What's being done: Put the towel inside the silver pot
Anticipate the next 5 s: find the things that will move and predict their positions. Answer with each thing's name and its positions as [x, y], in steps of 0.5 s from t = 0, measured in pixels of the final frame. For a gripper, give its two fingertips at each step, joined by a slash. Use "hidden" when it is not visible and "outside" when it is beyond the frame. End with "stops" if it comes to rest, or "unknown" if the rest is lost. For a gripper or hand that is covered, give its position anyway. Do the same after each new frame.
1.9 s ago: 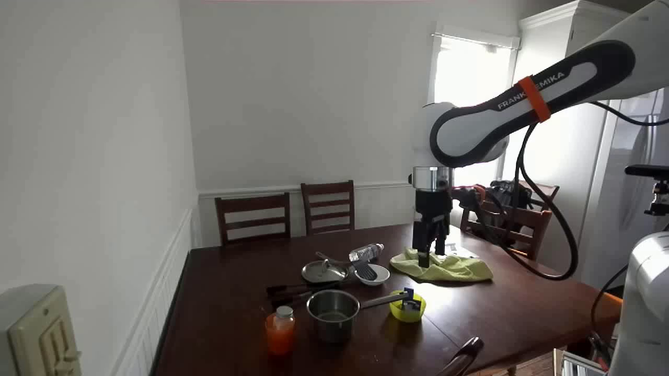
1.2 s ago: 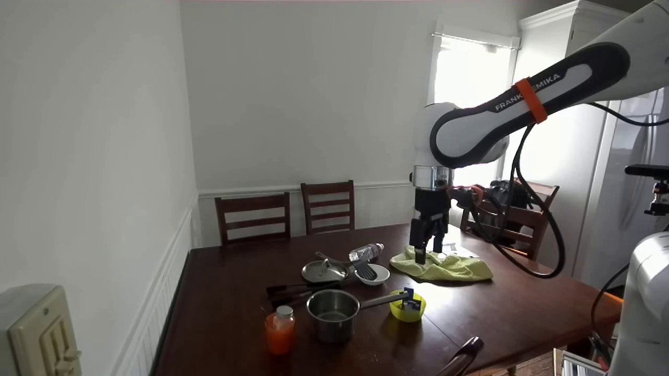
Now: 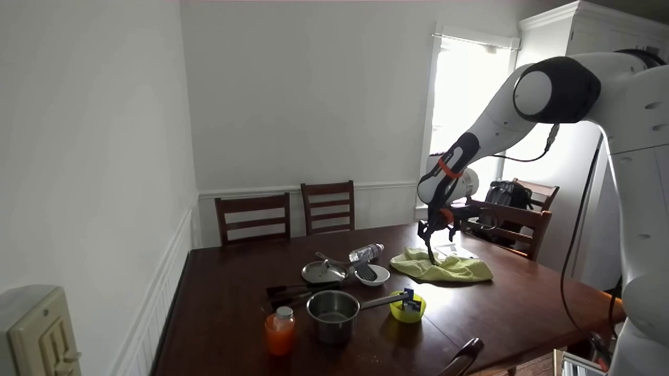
light green towel: [440, 267] [440, 267] [440, 267] [440, 267] [440, 267] [440, 267] [439, 267] [436, 264] [430, 245] [419, 214] [413, 191]
gripper: [450, 240]/[428, 245] [447, 245]/[424, 246] [454, 256]/[431, 253] [450, 258]/[430, 253] [448, 264]/[428, 259] [444, 272]/[430, 268] [437, 268]/[433, 267] [435, 264]/[433, 264] [433, 232]/[431, 232] [425, 200]/[423, 199] [421, 174]/[419, 173]

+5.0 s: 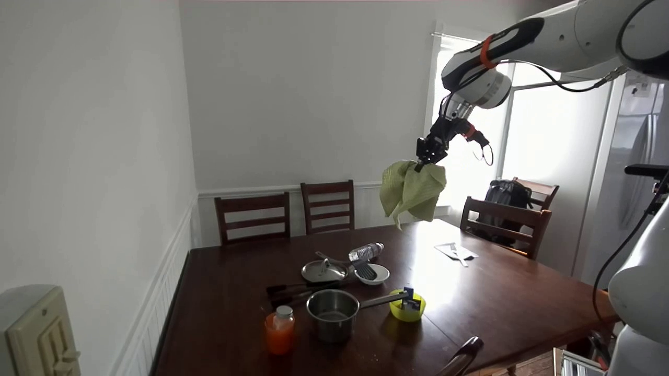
light green towel: [413, 191] [392, 205] [371, 231] [360, 249] [345, 269] [337, 296] [337, 308] [337, 308] [337, 305] stops
gripper: [421, 174]/[419, 173] [412, 181]/[410, 181] [372, 207]/[371, 207] [365, 226]/[363, 226] [348, 245]/[346, 244] [334, 281]/[331, 281] [338, 299]/[335, 299] [335, 314]/[332, 315] [333, 321]/[331, 322] [335, 322]/[329, 325] [335, 297]/[319, 304]

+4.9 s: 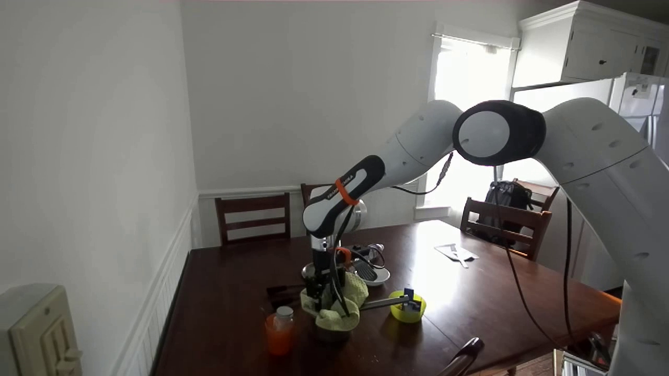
gripper: [336, 302]/[320, 310] [335, 269]/[315, 277] [348, 262]/[333, 267] [355, 268]/[348, 266] [357, 275]/[354, 269] [359, 268]/[353, 260] [353, 284]/[345, 278] [346, 282]/[343, 280] [329, 285]/[328, 285] [330, 298]/[329, 299] [337, 305]/[336, 306]

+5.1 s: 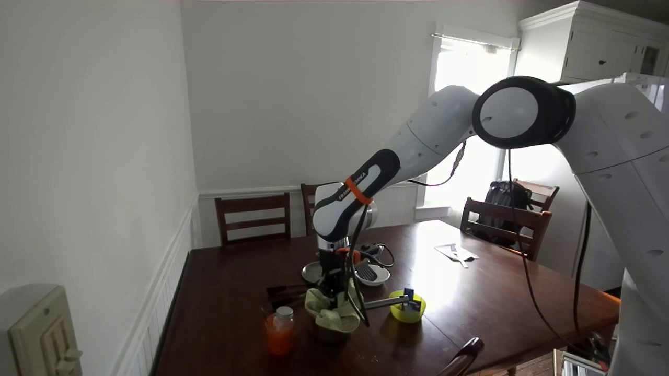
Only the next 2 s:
gripper: [337, 305]/[335, 306] [325, 315]/[323, 316] [319, 322]/[317, 323] [323, 308]/[311, 314] [330, 281]/[308, 290]

